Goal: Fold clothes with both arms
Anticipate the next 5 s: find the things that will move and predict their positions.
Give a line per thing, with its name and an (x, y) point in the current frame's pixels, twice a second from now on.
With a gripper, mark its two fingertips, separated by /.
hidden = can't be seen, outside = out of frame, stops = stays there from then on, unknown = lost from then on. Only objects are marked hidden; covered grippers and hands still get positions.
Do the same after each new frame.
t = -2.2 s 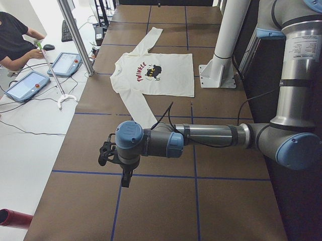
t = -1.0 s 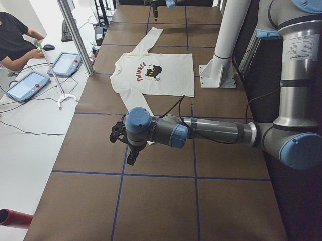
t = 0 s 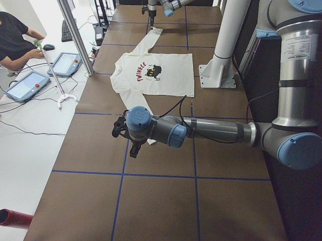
robot's left gripper: (136, 153)/(143, 136) (136, 153)/(143, 136) (136, 153)/(143, 136) (136, 152)/(143, 136) (137, 152)/(143, 136) (138, 150)/(144, 134) (142, 139)/(146, 124) (145, 142)/(146, 129) (148, 146)/(149, 135) (151, 146)/(152, 139) (155, 134)/(155, 134)
robot's right gripper: (152, 30)/(152, 26) (152, 29)/(153, 25) (152, 28)/(152, 28) (149, 27)/(149, 27) (140, 52)/(140, 52) (139, 78)/(139, 77) (137, 81)/(139, 79) (138, 48)/(144, 46) (144, 31)/(148, 30) stops

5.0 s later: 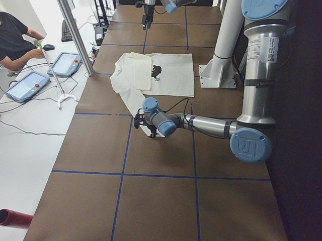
cream long-sleeved printed shirt: (151, 80) (151, 78) (151, 76) stops
robot's left gripper: (155, 135)/(155, 135) (152, 108)/(152, 108) (143, 66)/(143, 66) (144, 51)/(144, 50) (146, 50)/(146, 47) (146, 56)/(145, 48) (143, 70)/(142, 62) (141, 75)/(141, 67) (141, 75)/(141, 67) (141, 75)/(141, 67) (150, 77)/(148, 69)
robot's right gripper: (144, 30)/(148, 28) (144, 28)/(149, 26) (146, 20)/(150, 18) (147, 17)/(151, 15) (148, 18)/(151, 15) (153, 30)/(157, 27) (172, 48)/(176, 45) (186, 55)/(189, 51) (190, 56)/(193, 53) stops

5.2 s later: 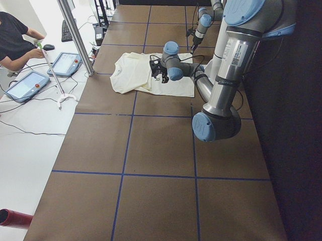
cream long-sleeved printed shirt: (152, 74) (152, 74) (152, 74) (152, 74) (152, 74) (152, 73) (152, 73) (151, 73) (148, 74) (145, 74) (142, 74)
robot's left gripper: (163, 82)/(160, 74) (186, 92)/(182, 86) (192, 96)/(189, 91) (194, 97)/(191, 92) (194, 98)/(192, 94) (194, 96)/(193, 95) (194, 91)/(194, 90) (197, 79)/(197, 78) (174, 75)/(173, 75) (144, 82)/(144, 81) (128, 86)/(128, 85)
robot's right gripper: (191, 54)/(191, 54) (191, 53)/(191, 53) (190, 52)/(190, 52) (190, 52)/(190, 52) (190, 52)/(190, 52) (190, 52)/(190, 52) (191, 52)/(191, 52) (193, 44)/(193, 44) (177, 43)/(177, 43) (154, 42)/(154, 42) (138, 44)/(138, 44)

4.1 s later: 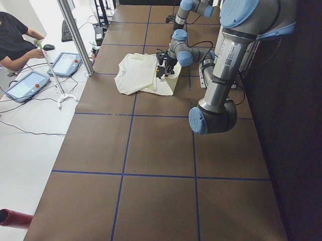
cream long-sleeved printed shirt: (148, 74) (144, 74) (141, 74) (139, 74) (138, 74) (138, 74) (138, 74) (138, 74) (138, 74) (138, 74) (149, 70)
robot's left gripper: (166, 76)/(166, 76) (138, 83)/(138, 83) (127, 86)/(127, 86) (124, 90)/(124, 90) (122, 91)/(122, 87) (119, 88)/(119, 83) (123, 85)/(122, 79) stops
robot's right gripper: (171, 44)/(171, 44) (148, 41)/(148, 41) (136, 45)/(136, 45) (133, 50)/(133, 50) (131, 52)/(133, 49) (140, 49)/(143, 46) (152, 52)/(156, 49) (157, 55)/(162, 52) (160, 57)/(164, 54) (162, 56)/(162, 56) (164, 53)/(164, 53)

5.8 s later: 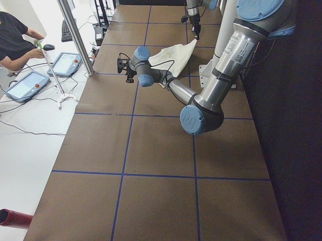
cream long-sleeved printed shirt: (166, 62) (176, 63) stops
robot's left gripper: (127, 82)/(127, 76) (145, 73)/(143, 66) (168, 77)/(166, 71) (173, 82)/(170, 77) (171, 83)/(169, 79) (168, 82)/(168, 82) (161, 80)/(161, 80) (168, 83)/(165, 78) (169, 85)/(166, 80) (168, 86)/(166, 81) (169, 86)/(167, 83)
robot's right gripper: (198, 40)/(198, 40) (201, 44)/(203, 42) (176, 33)/(182, 31) (169, 31)/(175, 29) (168, 32)/(174, 30) stops

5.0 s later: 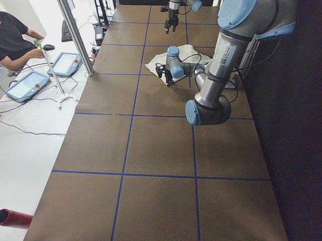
cream long-sleeved printed shirt: (177, 63) (177, 63) (170, 67) (164, 69) (158, 71) (153, 73) stops
robot's left gripper: (169, 86)/(167, 83) (168, 83)/(168, 83) (153, 81)/(153, 81) (128, 79)/(128, 78) (125, 75)/(125, 71) (132, 73)/(132, 67) (133, 75)/(132, 69) (133, 76)/(132, 70) (134, 76)/(133, 70) (150, 78)/(148, 72) (175, 82)/(172, 76)
robot's right gripper: (167, 34)/(173, 32) (167, 34)/(173, 32) (167, 35)/(173, 33) (164, 38)/(170, 36) (165, 47)/(171, 45) (177, 60)/(182, 57) (178, 64)/(183, 60) (179, 64)/(182, 61) (180, 63)/(181, 63) (181, 61)/(181, 60) (181, 59)/(181, 59)

